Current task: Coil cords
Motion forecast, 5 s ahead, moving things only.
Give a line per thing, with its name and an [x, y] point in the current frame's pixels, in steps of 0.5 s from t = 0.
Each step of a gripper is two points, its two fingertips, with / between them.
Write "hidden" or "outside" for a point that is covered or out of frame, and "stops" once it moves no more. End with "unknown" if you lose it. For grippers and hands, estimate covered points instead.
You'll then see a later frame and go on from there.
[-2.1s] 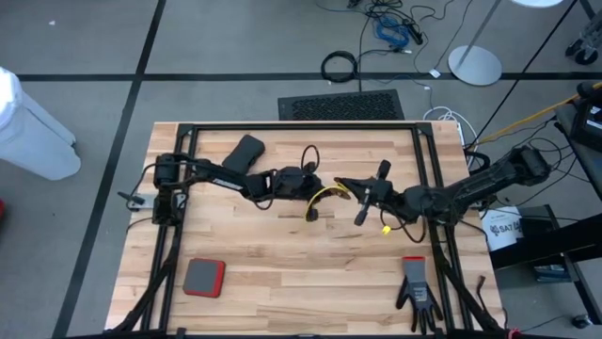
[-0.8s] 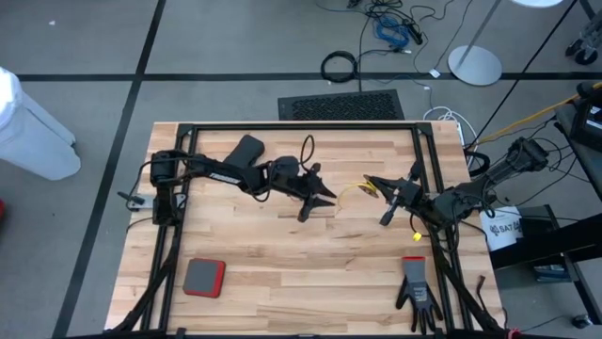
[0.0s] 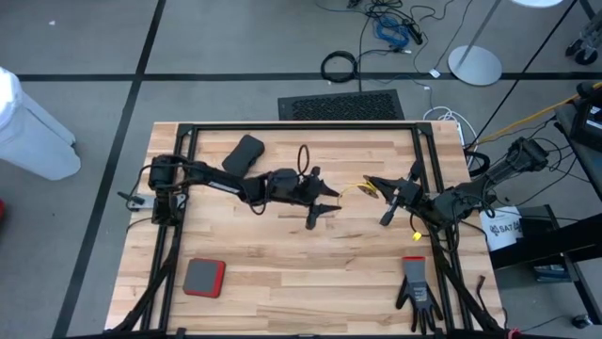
black spool of yellow wire: [370, 189] [370, 189] [370, 189] [366, 192] [351, 186] [340, 175] [349, 168] [349, 173] [348, 179] [347, 185] [349, 196]
robot's left gripper: [342, 196]/[341, 208] [342, 200]/[343, 208] [343, 197]/[343, 205] [342, 193]/[342, 194] [353, 196]/[353, 196] [358, 202]/[358, 202] [358, 213]/[358, 213] [357, 214]/[357, 214] [351, 205]/[351, 205] [347, 197]/[347, 197] [344, 194]/[344, 194]
robot's right gripper: [372, 178]/[372, 178] [372, 178]/[372, 178] [372, 178]/[372, 178] [370, 180]/[370, 180] [355, 174]/[355, 174] [343, 164]/[343, 164] [354, 155]/[354, 155] [359, 161]/[359, 161] [353, 168]/[353, 168] [350, 175]/[350, 175] [350, 187]/[350, 187]

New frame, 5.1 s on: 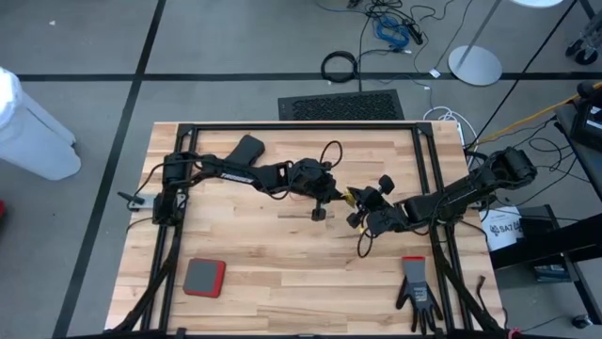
black spool of yellow wire: [350, 198] [350, 195] [350, 191] [350, 188] [352, 177] [354, 170] [356, 167] [349, 165] [346, 167] [349, 171] [351, 178]
robot's left gripper: [344, 195]/[344, 195] [341, 193]/[341, 193] [347, 194]/[347, 196] [352, 192]/[352, 195] [351, 183]/[351, 186] [352, 184]/[352, 186] [352, 185]/[352, 187] [354, 182]/[354, 182] [357, 186]/[357, 186] [356, 189]/[356, 189] [357, 191]/[357, 191]
robot's right gripper: [350, 190]/[350, 190] [349, 202]/[349, 202] [350, 189]/[350, 189] [351, 175]/[351, 175] [355, 165]/[355, 165] [359, 157]/[359, 157] [362, 154]/[362, 154] [356, 152]/[356, 152] [345, 155]/[345, 155] [351, 159]/[351, 159] [353, 167]/[353, 167]

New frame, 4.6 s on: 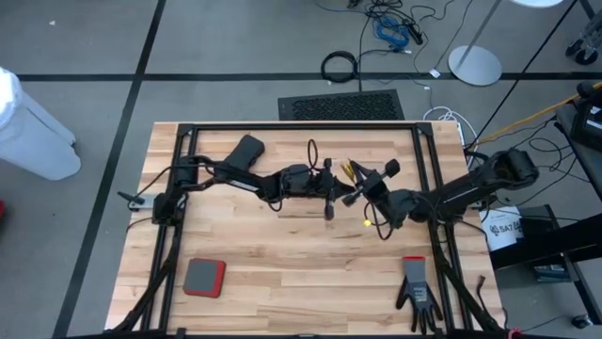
black spool of yellow wire: [350, 172] [352, 179] [350, 189] [349, 193] [350, 194] [351, 197] [352, 202] stops
robot's left gripper: [356, 189]/[356, 189] [356, 192]/[356, 192] [349, 193]/[349, 193] [341, 198]/[341, 198] [340, 187]/[340, 188] [338, 180]/[339, 187] [336, 174]/[337, 182] [335, 171]/[336, 179] [334, 176]/[334, 184] [328, 173]/[328, 181] [314, 169]/[314, 178]
robot's right gripper: [352, 161]/[352, 161] [353, 168]/[353, 168] [350, 179]/[350, 179] [347, 193]/[347, 193] [347, 193]/[347, 193] [345, 194]/[345, 194] [343, 194]/[343, 194] [344, 195]/[344, 195] [345, 213]/[346, 202] [346, 220]/[347, 207] [354, 212]/[357, 197]

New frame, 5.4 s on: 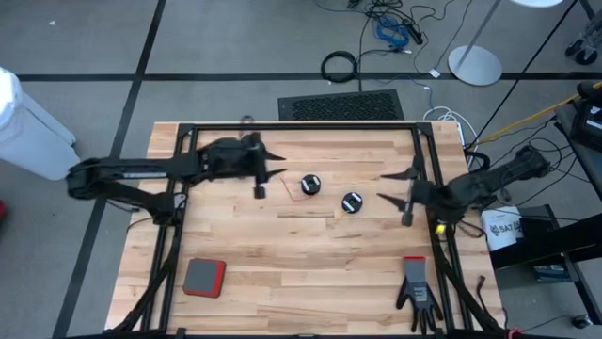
robot's left gripper: [287, 159]/[288, 169] [254, 164]/[256, 173] [238, 167]/[241, 175] [240, 174]/[241, 183] stops
robot's right gripper: [376, 193]/[379, 177] [404, 179]/[406, 164] [401, 181]/[403, 166] [387, 188]/[391, 174] [379, 201]/[381, 190] [379, 206]/[380, 195] stops

